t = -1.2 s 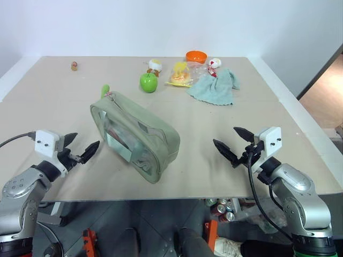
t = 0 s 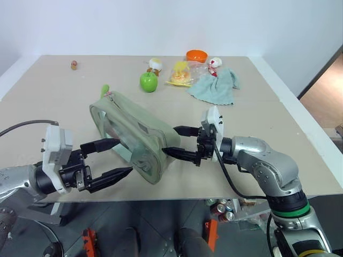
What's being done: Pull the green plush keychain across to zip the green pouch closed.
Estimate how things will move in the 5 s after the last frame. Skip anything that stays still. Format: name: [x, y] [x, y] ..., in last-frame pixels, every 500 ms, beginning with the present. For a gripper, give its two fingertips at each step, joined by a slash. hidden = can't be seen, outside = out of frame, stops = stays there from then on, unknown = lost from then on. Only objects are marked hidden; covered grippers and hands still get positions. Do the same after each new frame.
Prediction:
green zippered pouch: [135, 136] [145, 132] [160, 128] [174, 124] [173, 125] stops
green plush keychain: [105, 93] [112, 95] [120, 97] [129, 100] [128, 100] [127, 100] [125, 100] [128, 100] [129, 97] [136, 77] [169, 96]
left gripper: [121, 141]/[133, 168] [128, 140]/[140, 167] [135, 140]/[147, 167] [141, 139]/[154, 166] [133, 130]/[146, 153] [121, 119]/[135, 139] [108, 96]/[124, 109] [120, 96]/[127, 103] [127, 96]/[129, 99] [132, 70]/[134, 74] [168, 87]/[170, 92]
right gripper: [172, 129]/[162, 149] [184, 112]/[175, 130] [199, 91]/[189, 112] [213, 71]/[204, 94] [219, 86]/[209, 102] [212, 111]/[205, 120] [207, 125]/[202, 129] stops

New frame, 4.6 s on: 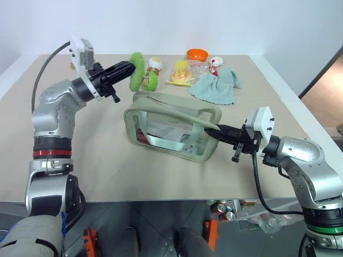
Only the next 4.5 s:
green zippered pouch: [172, 126] [172, 126] [171, 126] [170, 126] [173, 125] [183, 124] [185, 124] stops
green plush keychain: [137, 72] [176, 102] [169, 103] [165, 104] [168, 103] [181, 104] [194, 102] [237, 102] [245, 122] [236, 131]
left gripper: [133, 64]/[135, 67] [177, 93]/[178, 98] [149, 94]/[156, 108] [130, 105]/[143, 120] [135, 108]/[141, 113] [147, 109]/[151, 113] [150, 110]/[154, 113] [149, 109]/[153, 112] [148, 107]/[152, 110] [148, 104]/[153, 108]
right gripper: [208, 125]/[204, 130] [208, 126]/[203, 130] [207, 124]/[202, 128] [206, 124]/[200, 128] [199, 96]/[189, 121] [177, 96]/[169, 121] [183, 96]/[179, 108] [226, 97]/[224, 102] [237, 115]/[235, 119] [232, 124]/[226, 131]

